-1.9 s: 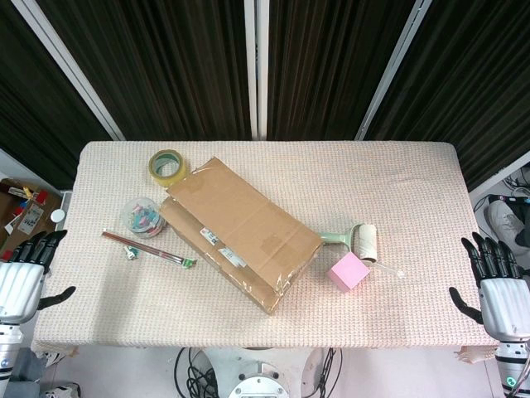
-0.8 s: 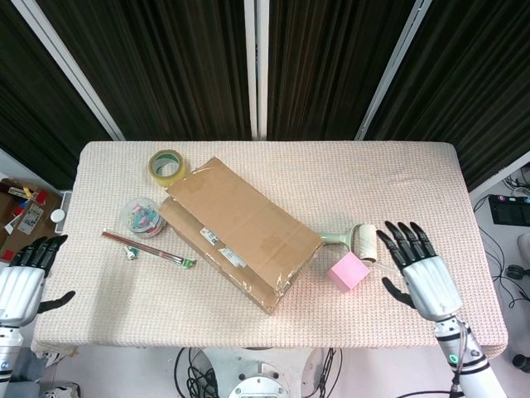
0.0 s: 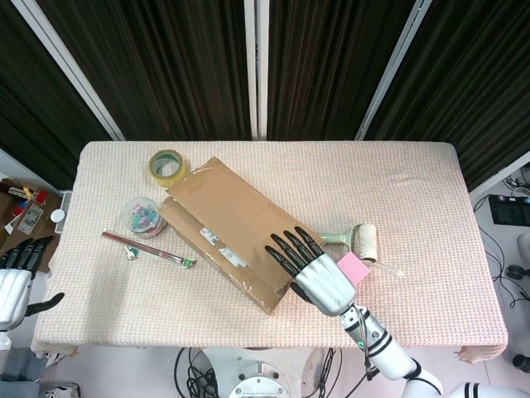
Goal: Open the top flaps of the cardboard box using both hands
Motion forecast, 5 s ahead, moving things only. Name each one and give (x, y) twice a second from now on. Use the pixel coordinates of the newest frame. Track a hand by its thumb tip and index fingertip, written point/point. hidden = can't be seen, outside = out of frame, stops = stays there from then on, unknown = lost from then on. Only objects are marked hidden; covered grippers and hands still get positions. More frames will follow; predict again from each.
left robot hand: (64, 294)/(53, 236) (58, 293)/(46, 235) (56, 292)/(43, 234) (65, 288)/(56, 230) (106, 264)/(108, 209) (182, 227)/(189, 189) (240, 216)/(239, 194) (246, 219)/(242, 199) (249, 222)/(243, 202) (251, 221)/(245, 202) (237, 218)/(234, 194)
right robot hand: (291, 284)/(266, 247) (291, 278)/(260, 233) (307, 240)/(286, 197) (352, 209)/(355, 163) (414, 211)/(442, 163) (462, 237)/(507, 193) (477, 249)/(527, 207) (479, 247)/(528, 206) (479, 246)/(528, 205) (481, 244)/(528, 203) (477, 242)/(525, 201)

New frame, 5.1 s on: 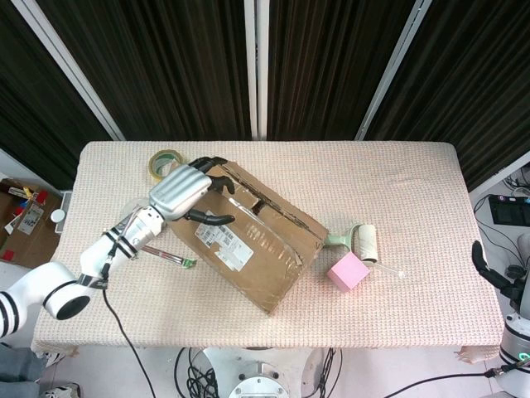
brown cardboard box: (242, 235) (242, 235) (240, 237) (240, 237) (240, 237) (239, 236) (239, 236) (238, 235) (236, 233) (234, 231) (230, 227)
left robot hand: (234, 218)/(233, 193) (185, 227)/(185, 201) (144, 239)/(149, 209) (227, 239)/(228, 186) (242, 234)/(254, 177) (235, 233)/(255, 183) (228, 230)/(262, 189) (222, 224)/(255, 184) (214, 217)/(244, 170) (196, 197)/(223, 145) (170, 168)/(191, 117)
right robot hand: (476, 241)/(525, 201) (464, 248)/(518, 206) (453, 250)/(499, 207) (470, 251)/(524, 211) (490, 249)/(528, 209) (490, 249)/(528, 209) (488, 248)/(528, 208) (488, 249)/(528, 209) (485, 248)/(528, 208) stops

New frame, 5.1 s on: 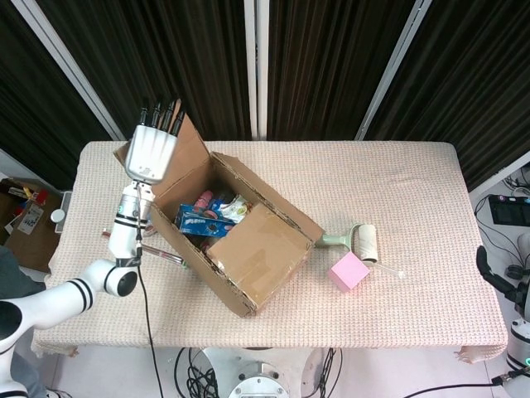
brown cardboard box: (229, 226) (233, 231) (233, 231) (233, 231) (233, 231) (233, 231) (235, 233) stops
left robot hand: (164, 163)/(184, 111) (139, 166)/(141, 110) (96, 215)/(69, 160) (79, 283)/(62, 226) (77, 296)/(59, 238) (75, 293)/(56, 234) (75, 292)/(58, 233) (77, 290)/(59, 232) (82, 288)/(65, 229) (91, 288)/(76, 228) (89, 285)/(75, 226)
right robot hand: (481, 246)/(528, 206) (451, 248)/(490, 203) (380, 251)/(380, 201) (313, 230)/(291, 190) (253, 229)/(233, 201) (246, 235)/(227, 215) (246, 234)/(231, 217) (255, 234)/(239, 219) (267, 237)/(251, 225) (280, 255)/(261, 246) (299, 269)/(277, 260)

